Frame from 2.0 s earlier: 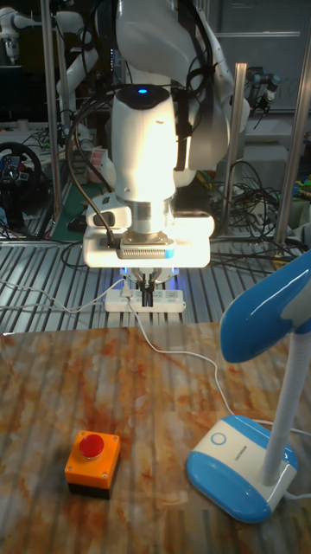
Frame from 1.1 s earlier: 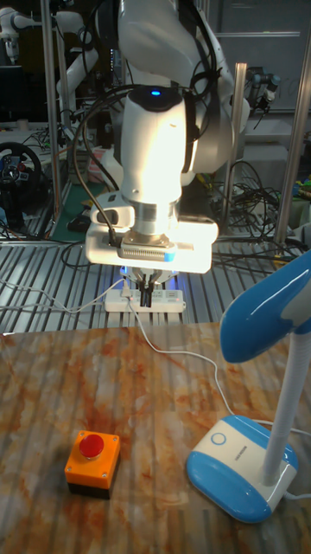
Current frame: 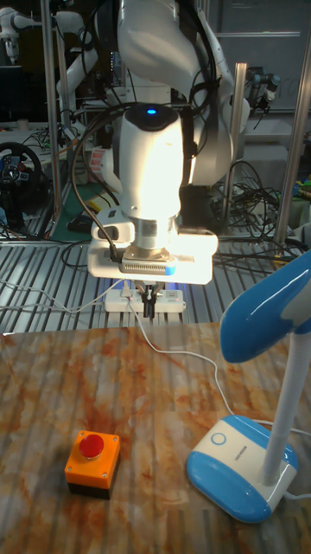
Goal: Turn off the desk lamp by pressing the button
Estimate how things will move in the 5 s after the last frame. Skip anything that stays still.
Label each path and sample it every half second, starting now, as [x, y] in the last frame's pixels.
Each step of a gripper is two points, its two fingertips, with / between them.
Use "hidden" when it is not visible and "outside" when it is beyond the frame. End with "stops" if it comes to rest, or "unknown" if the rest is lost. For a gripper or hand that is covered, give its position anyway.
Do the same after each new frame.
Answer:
robot gripper: [146, 316]/[152, 317] [147, 324]/[153, 325] [148, 332]/[154, 332] [149, 341]/[154, 342] [151, 343]/[157, 343] [155, 342]/[161, 343] [160, 343]/[165, 343] [165, 348]/[171, 348] [171, 353]/[177, 353] [176, 358]/[182, 358] [181, 364]/[187, 364]

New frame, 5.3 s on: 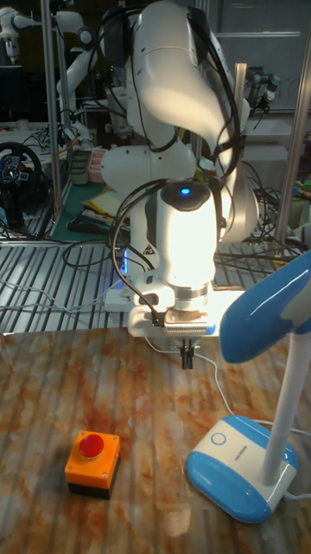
robot gripper: [185, 368]/[190, 368] [188, 379]/[194, 378] [192, 389]/[198, 389] [194, 394]/[200, 394] [194, 395]/[200, 395] [197, 397]/[204, 397] [200, 399]/[206, 398] [202, 404]/[208, 403] [204, 410]/[211, 409] [205, 414]/[212, 414] [204, 415]/[211, 415]

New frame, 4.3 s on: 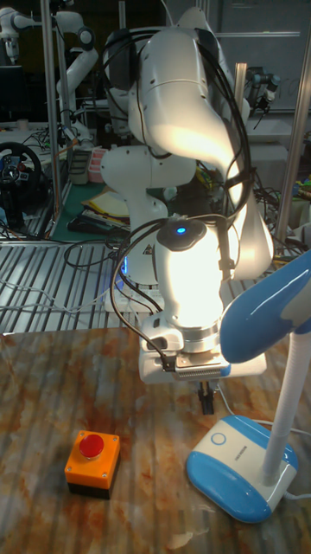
robot gripper: [205, 414]/[212, 413] [205, 415]/[211, 415] [204, 416]/[211, 416] [205, 419]/[211, 418] [206, 422]/[212, 421] [207, 426]/[214, 425] [208, 429]/[215, 428] [209, 431]/[216, 431] [209, 433]/[216, 433] [212, 438]/[219, 437] [214, 440]/[221, 440]

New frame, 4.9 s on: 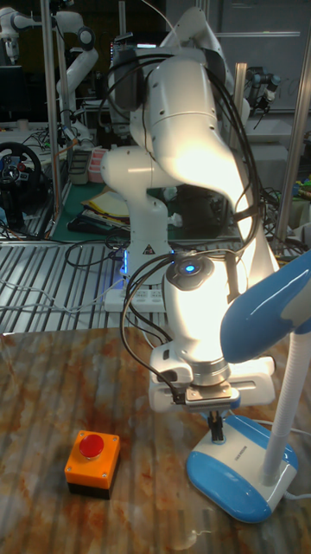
robot gripper: [214, 440]/[221, 440] [215, 441]/[221, 440] [215, 441]/[222, 440] [215, 443]/[222, 442] [215, 444]/[222, 444] [216, 446]/[223, 446] [215, 442]/[222, 442] [215, 437]/[222, 436] stops

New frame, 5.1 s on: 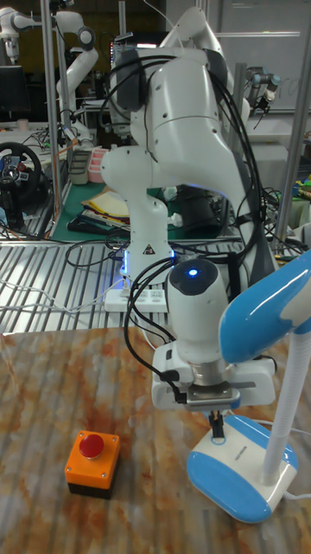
robot gripper: [215, 437]/[222, 436] [215, 438]/[222, 437] [215, 439]/[222, 438] [214, 425]/[221, 425] [212, 414]/[219, 414] [205, 413]/[213, 413] [199, 412]/[206, 412] [194, 408]/[200, 408] [188, 404]/[195, 404] [183, 399]/[190, 400] [183, 399]/[190, 400]

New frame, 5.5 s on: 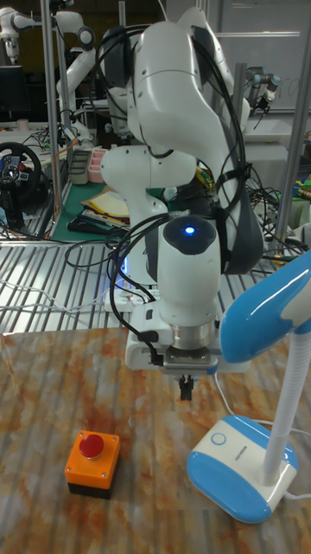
robot gripper: [183, 400]/[190, 400] [172, 386]/[179, 386] [159, 370]/[166, 370] [153, 360]/[160, 360] [148, 350]/[155, 350] [144, 345]/[151, 345] [141, 342]/[148, 342] [139, 334]/[146, 334] [138, 319]/[145, 319] [137, 304]/[144, 304] [137, 295]/[143, 295]

